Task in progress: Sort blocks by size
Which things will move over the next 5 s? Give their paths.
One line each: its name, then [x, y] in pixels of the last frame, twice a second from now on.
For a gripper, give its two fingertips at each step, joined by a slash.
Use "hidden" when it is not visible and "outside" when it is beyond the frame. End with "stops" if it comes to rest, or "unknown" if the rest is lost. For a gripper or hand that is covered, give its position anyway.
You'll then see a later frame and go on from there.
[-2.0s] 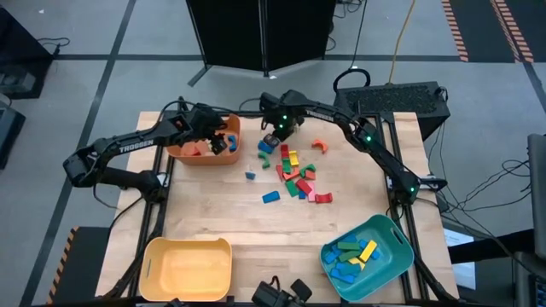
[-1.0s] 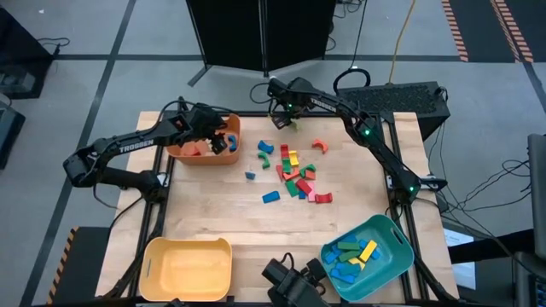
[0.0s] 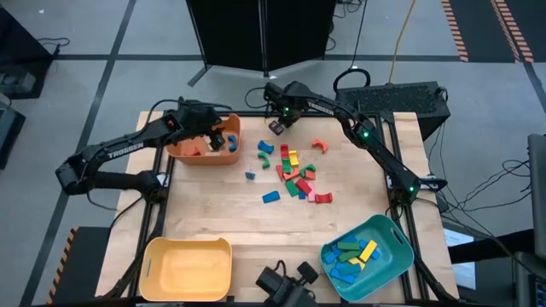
light green arch block: hidden hidden hidden [252, 165] [252, 168] [252, 169] [251, 169] [250, 170] [249, 171] [248, 166] [246, 153]
robot's left gripper: [217, 117]/[225, 128] [228, 127]/[232, 140] [240, 142]/[241, 157] [250, 159]/[247, 174] [248, 162]/[247, 170] [249, 162]/[247, 172] [250, 162]/[246, 177] [250, 163]/[246, 176] [250, 163]/[246, 176] [249, 165]/[247, 173] [243, 149]/[243, 156]
robot's right gripper: [289, 125]/[290, 124] [275, 124]/[275, 123] [259, 157]/[259, 155] [252, 163]/[252, 162] [252, 168]/[251, 166] [252, 167]/[251, 166] [253, 167]/[253, 166] [252, 170]/[251, 168] [249, 170]/[249, 169] [250, 170]/[249, 168] [267, 152]/[267, 148]

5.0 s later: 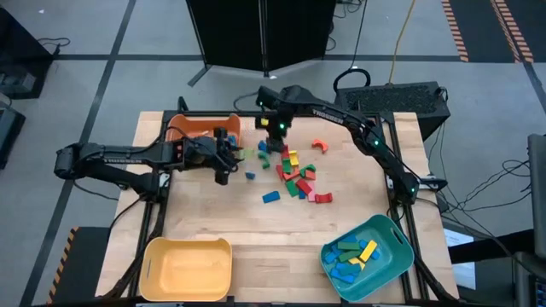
light green arch block: [246, 153] [235, 142] [224, 135] [207, 143] [200, 147] [199, 147] [199, 147] hidden hidden hidden hidden
blue arch block: [265, 147] [265, 147] [265, 147] [265, 147] hidden hidden hidden hidden [257, 148] [253, 156] [251, 162]
robot's left gripper: [243, 149]/[243, 156] [231, 137]/[232, 144] [220, 130]/[223, 137] [211, 127]/[218, 136] [212, 126]/[219, 136] [213, 125]/[221, 135] [212, 125]/[221, 134] [227, 130]/[231, 142] [241, 139]/[243, 152] [247, 148]/[247, 161] [250, 153]/[247, 166]
robot's right gripper: [267, 152]/[267, 148] [271, 139]/[273, 134] [273, 150]/[273, 144] [272, 150]/[270, 144] [274, 151]/[271, 146] [272, 148]/[272, 147] [272, 146]/[272, 145] [270, 143]/[269, 142] [266, 152]/[265, 151] [262, 161]/[261, 160] [261, 165]/[260, 164]

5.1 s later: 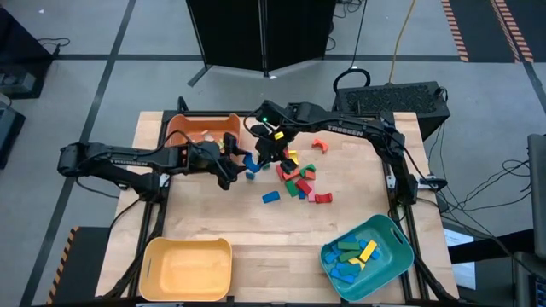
blue arch block: [251, 163] [251, 164] [249, 159] [242, 143] [229, 135] [222, 127] [222, 131] [223, 136] stops
robot's left gripper: [251, 154]/[249, 167] [251, 154]/[250, 163] [250, 152]/[249, 160] [239, 137]/[241, 145] [221, 127]/[223, 134] [210, 122]/[214, 129] [206, 123]/[212, 131] [205, 120]/[214, 132] [209, 120]/[218, 132] [213, 123]/[221, 136] [216, 125]/[223, 138]
robot's right gripper: [261, 166]/[260, 165] [261, 166]/[260, 166] [259, 162]/[257, 160] [262, 146]/[261, 141] [262, 146]/[263, 142] [266, 150]/[269, 146] [265, 157]/[269, 154] [265, 159]/[269, 156] [266, 165]/[267, 163] [263, 163]/[264, 162] [259, 158]/[259, 157]

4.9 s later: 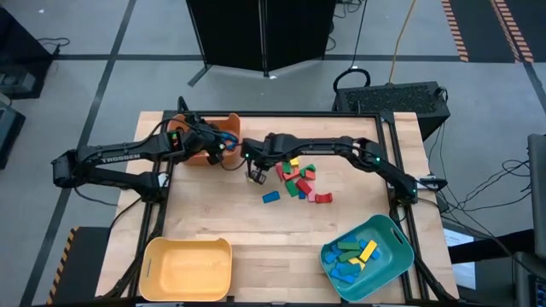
dark green arch block: hidden hidden hidden hidden [283, 171] [283, 174] [281, 177] [281, 178] [281, 179] [268, 163] [254, 147]
robot's left gripper: [215, 124]/[222, 138] [219, 127]/[226, 140] [220, 126]/[227, 140] [248, 139]/[250, 155] [272, 157]/[270, 173] [279, 163]/[276, 178] [282, 176]/[277, 188] [286, 178]/[281, 189] [285, 177]/[281, 185] [278, 166]/[276, 173] [257, 141]/[258, 149]
robot's right gripper: [262, 162]/[262, 161] [257, 154]/[257, 153] [266, 146]/[266, 145] [277, 158]/[277, 157] [280, 172]/[280, 171] [280, 177]/[280, 176] [278, 179]/[278, 178] [278, 182]/[277, 181] [278, 183]/[278, 181] [275, 173]/[275, 169] [284, 151]/[286, 144]

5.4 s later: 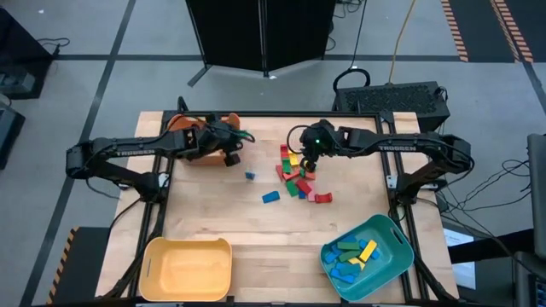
dark green arch block: [244, 135] [225, 133] [221, 136] [219, 148] stops
robot's left gripper: [237, 129]/[240, 137] [219, 126]/[223, 132] [214, 127]/[219, 132] [212, 126]/[220, 137] [211, 125]/[219, 137] [210, 120]/[219, 132] [208, 121]/[217, 132] [209, 121]/[217, 133] [213, 127]/[221, 139] stops
robot's right gripper: [300, 149]/[304, 143] [318, 139]/[322, 134] [328, 143]/[332, 138] [319, 145]/[323, 140] [319, 147]/[324, 143] [305, 141]/[309, 138] [313, 145]/[314, 145] [317, 139]/[317, 139] [323, 138]/[323, 138] [310, 146]/[310, 146] [303, 150]/[303, 150]

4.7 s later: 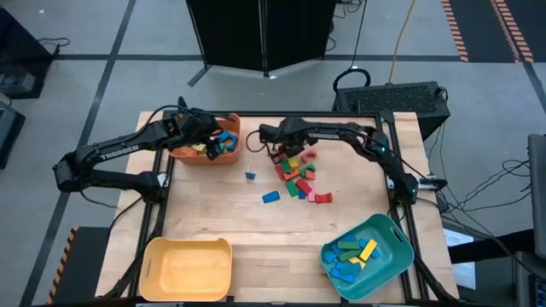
orange arch block: [309, 155] hidden hidden hidden hidden hidden hidden hidden [259, 182] [260, 180] [242, 152]
robot's left gripper: [214, 126]/[221, 138] [214, 126]/[221, 138] [213, 126]/[221, 139] [213, 126]/[221, 138] [216, 124]/[222, 137] [235, 131]/[237, 146] [248, 151]/[245, 167] [260, 175]/[253, 190] [265, 177]/[259, 190] [263, 176]/[260, 183] [243, 145]/[243, 153]
robot's right gripper: [296, 151]/[296, 151] [304, 154]/[307, 152] [303, 162]/[311, 156] [303, 160]/[306, 157] [302, 156]/[303, 155] [292, 148]/[293, 147] [277, 176]/[277, 175] [266, 191]/[266, 190] [265, 191]/[265, 190] [266, 191]/[265, 187] [292, 162]/[295, 152]

